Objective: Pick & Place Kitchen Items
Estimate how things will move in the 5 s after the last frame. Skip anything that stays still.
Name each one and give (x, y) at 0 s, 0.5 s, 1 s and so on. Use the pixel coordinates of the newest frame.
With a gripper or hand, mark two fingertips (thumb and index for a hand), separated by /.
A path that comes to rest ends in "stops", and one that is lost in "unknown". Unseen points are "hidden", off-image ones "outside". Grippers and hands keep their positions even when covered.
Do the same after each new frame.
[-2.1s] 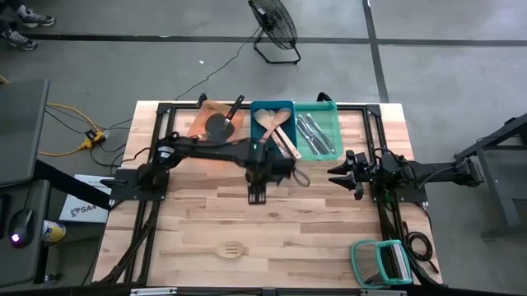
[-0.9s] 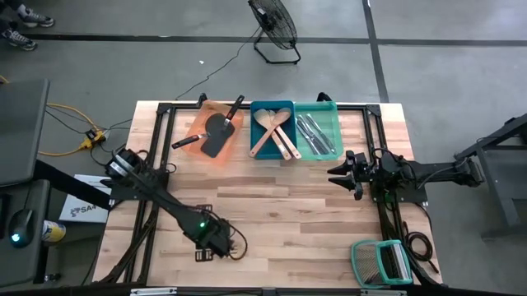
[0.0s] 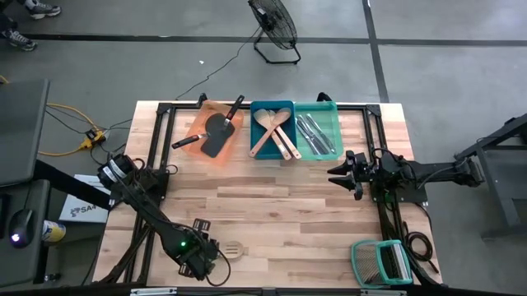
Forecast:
slotted wooden fork spoon: (206, 250) (206, 250) (206, 250) (206, 250) (206, 252) (206, 252) (221, 230) (237, 208) (253, 178) (265, 139) (270, 128)
robot's left gripper: (204, 243)/(201, 252) (206, 243)/(202, 256) (205, 242)/(202, 256) (204, 247)/(203, 253) (204, 247)/(203, 251) (204, 247)/(203, 251) (215, 239)/(215, 243) (232, 218)/(233, 221) (252, 177)/(253, 179) (259, 141)/(262, 142) (268, 128)/(271, 128)

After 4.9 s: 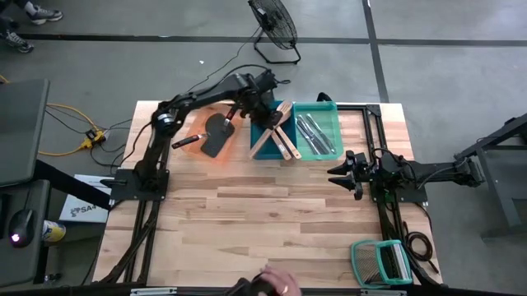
human hand: (261, 294)/(261, 275) (267, 277)/(268, 262) (264, 271)/(264, 257) (266, 271)/(266, 257) (268, 274)/(268, 259) (268, 283)/(270, 264) (268, 289)/(271, 268) (276, 294)/(278, 278) outside outside outside
robot's left gripper: (268, 128)/(271, 129) (265, 130)/(267, 131) (263, 127)/(265, 128) (266, 129)/(268, 129) (265, 129)/(271, 130) (268, 128)/(268, 128) (268, 127)/(271, 129) (269, 128)/(274, 132) (291, 121)/(294, 132) (297, 130)/(299, 143) (259, 143)/(260, 156)

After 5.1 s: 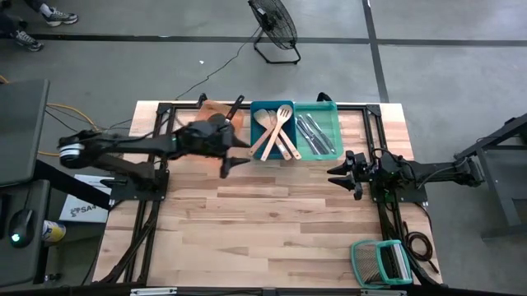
robot's left gripper: (252, 145)/(252, 158) (223, 154)/(223, 166) (213, 161)/(213, 173) stops

